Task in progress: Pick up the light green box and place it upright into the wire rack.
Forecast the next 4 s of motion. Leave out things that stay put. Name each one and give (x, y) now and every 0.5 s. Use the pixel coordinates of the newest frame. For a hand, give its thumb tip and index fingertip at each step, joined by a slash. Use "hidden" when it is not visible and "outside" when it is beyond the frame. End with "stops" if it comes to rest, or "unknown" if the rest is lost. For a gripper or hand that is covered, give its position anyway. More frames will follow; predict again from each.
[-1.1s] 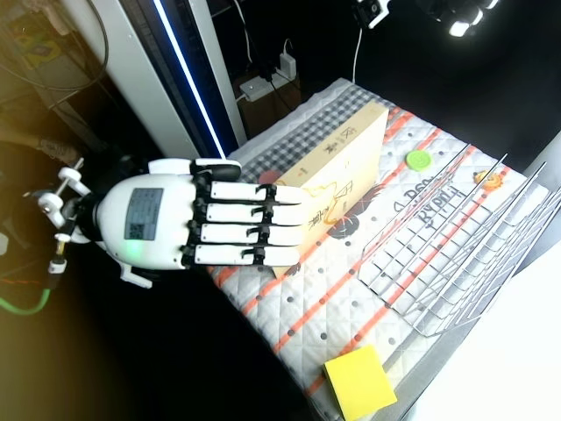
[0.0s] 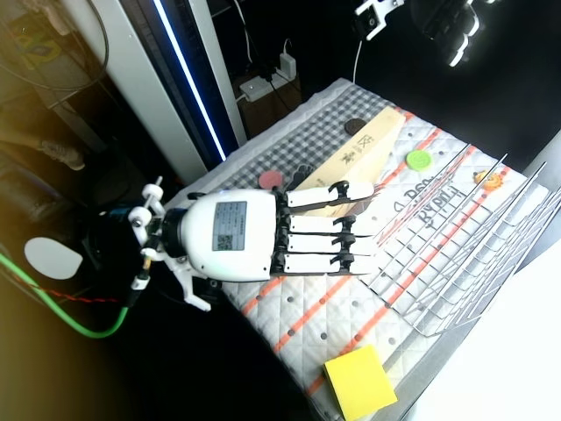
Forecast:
pale flat box with printed characters: (336, 188) (333, 182) (330, 177) (346, 161) (385, 140) (414, 140) (430, 167) (428, 176) (426, 185)
left robot hand: (285, 193)/(373, 189) (286, 187)/(358, 185) (287, 181)/(343, 180) (298, 165)/(347, 160) (330, 137)/(386, 129) (367, 128)/(427, 124) (399, 153)/(452, 158) (400, 165)/(449, 174) (401, 177)/(446, 190)

